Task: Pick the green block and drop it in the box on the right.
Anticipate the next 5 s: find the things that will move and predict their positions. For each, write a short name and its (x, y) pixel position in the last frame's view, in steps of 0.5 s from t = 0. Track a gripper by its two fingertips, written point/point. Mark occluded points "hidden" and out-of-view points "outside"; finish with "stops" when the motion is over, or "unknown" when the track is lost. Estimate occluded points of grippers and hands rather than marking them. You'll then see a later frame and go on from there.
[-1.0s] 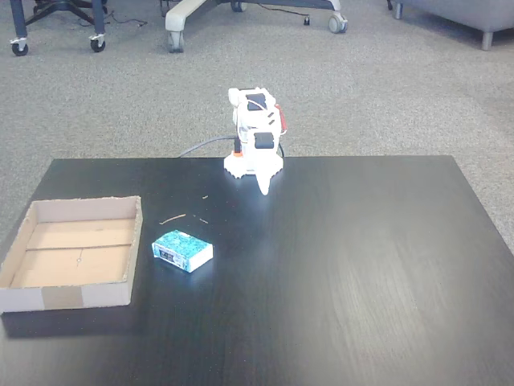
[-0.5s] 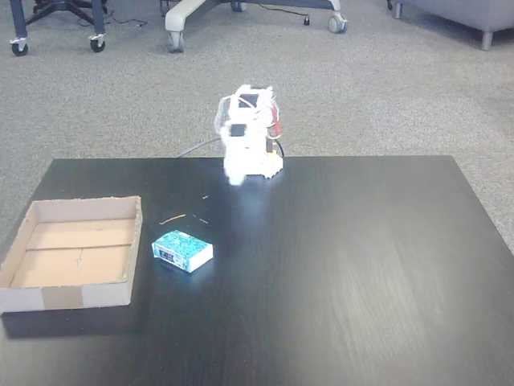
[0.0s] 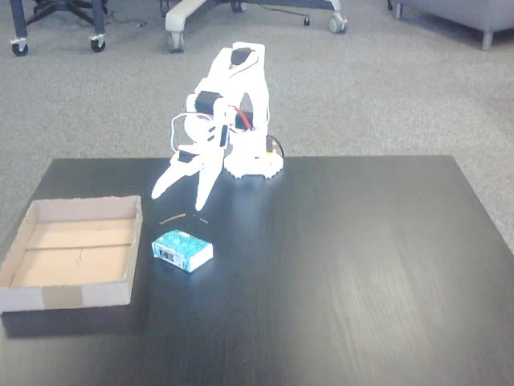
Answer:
small teal and white block: (182, 251) (182, 252) (184, 249) (153, 170) (104, 188) (97, 222) (90, 230) (84, 237) stops
white robot gripper: (153, 198)/(198, 210) (151, 248)/(194, 244) (170, 254)/(194, 243) (140, 170)/(163, 170) (89, 185)/(116, 189) (109, 213)/(134, 212) (173, 206)/(188, 204) (238, 198)/(243, 196) (263, 195)/(264, 193) stops

